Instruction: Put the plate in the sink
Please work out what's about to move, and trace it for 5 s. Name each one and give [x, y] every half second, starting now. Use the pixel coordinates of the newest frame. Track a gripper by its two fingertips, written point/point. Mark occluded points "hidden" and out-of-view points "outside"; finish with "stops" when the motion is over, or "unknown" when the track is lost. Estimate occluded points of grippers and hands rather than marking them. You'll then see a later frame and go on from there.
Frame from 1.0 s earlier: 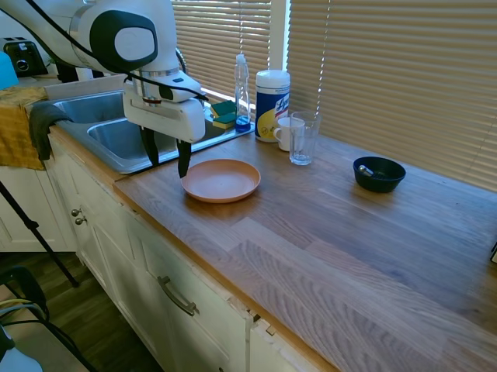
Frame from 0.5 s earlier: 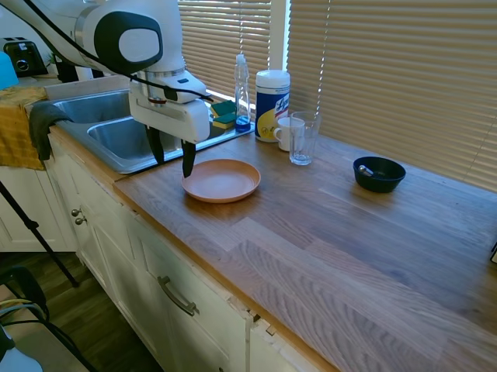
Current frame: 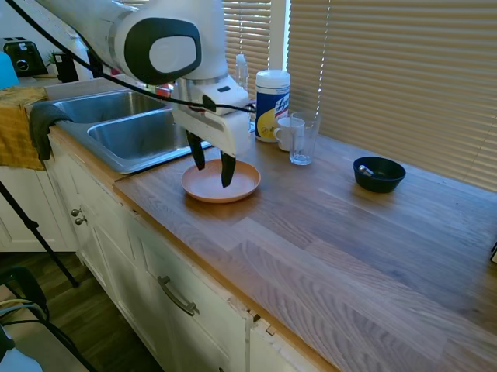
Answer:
orange plate: [221, 181] [221, 181] [221, 181] [219, 180] [215, 178] [213, 175] [213, 172] [202, 152] [183, 134] [159, 122] [140, 126]
gripper: [226, 183]/[203, 167] [257, 196]/[233, 177] [256, 196]/[232, 177] [252, 194]/[229, 175] [248, 190]/[234, 179] [244, 188]/[239, 184] [240, 184]/[240, 184] [237, 172]/[237, 172] [202, 130]/[202, 130] [181, 114]/[181, 114] [163, 127]/[163, 127]

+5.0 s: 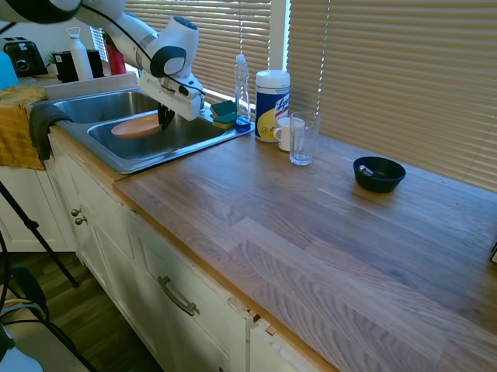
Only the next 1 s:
orange plate: [140, 126] [144, 152] [144, 164]
gripper: [163, 127]/[163, 127] [164, 150]/[164, 150] [164, 153]/[162, 151]

